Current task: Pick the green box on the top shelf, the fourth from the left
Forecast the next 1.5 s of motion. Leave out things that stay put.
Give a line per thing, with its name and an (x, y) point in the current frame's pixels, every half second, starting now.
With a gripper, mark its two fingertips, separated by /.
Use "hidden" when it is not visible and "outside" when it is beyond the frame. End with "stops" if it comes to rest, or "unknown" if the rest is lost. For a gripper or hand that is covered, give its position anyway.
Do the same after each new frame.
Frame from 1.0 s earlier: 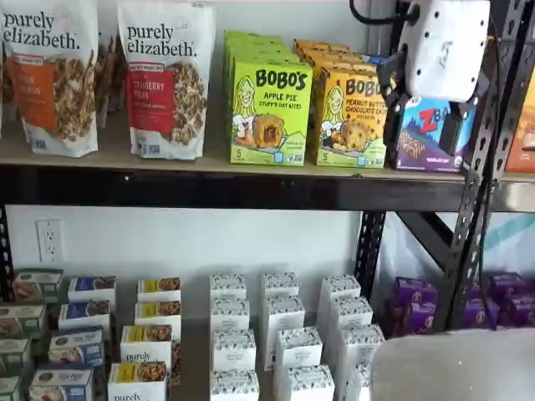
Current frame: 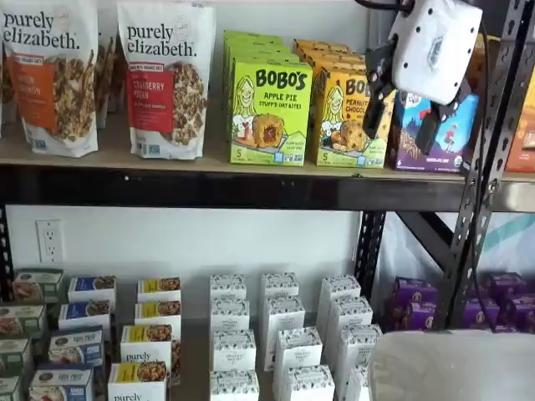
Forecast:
white gripper with black fingers: (370, 136)/(423, 153) (357, 129)/(409, 146) (341, 122)/(393, 135) (320, 108)/(371, 119)

